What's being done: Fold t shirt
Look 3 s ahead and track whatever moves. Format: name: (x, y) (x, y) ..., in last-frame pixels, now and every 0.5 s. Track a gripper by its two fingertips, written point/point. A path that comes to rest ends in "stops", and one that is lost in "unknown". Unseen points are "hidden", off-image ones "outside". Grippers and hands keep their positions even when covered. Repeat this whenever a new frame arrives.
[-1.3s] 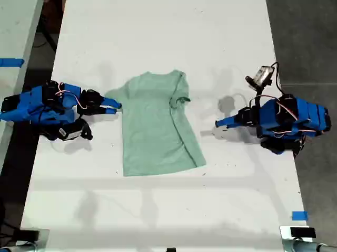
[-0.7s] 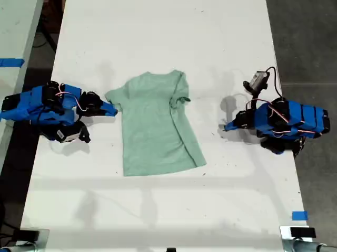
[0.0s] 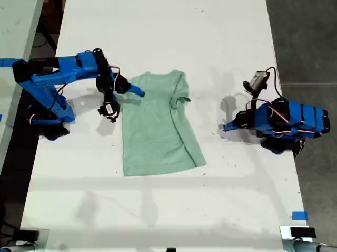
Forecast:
mint green t-shirt: (156, 125) (156, 125) (156, 125) (155, 125) (157, 126) (163, 127) (165, 127)
robot's left gripper: (117, 98)/(137, 97) (114, 96)/(117, 96) (112, 101)/(120, 101) (115, 105)/(119, 105) (120, 106)/(121, 106) (147, 101)/(149, 102) (150, 95)/(165, 98)

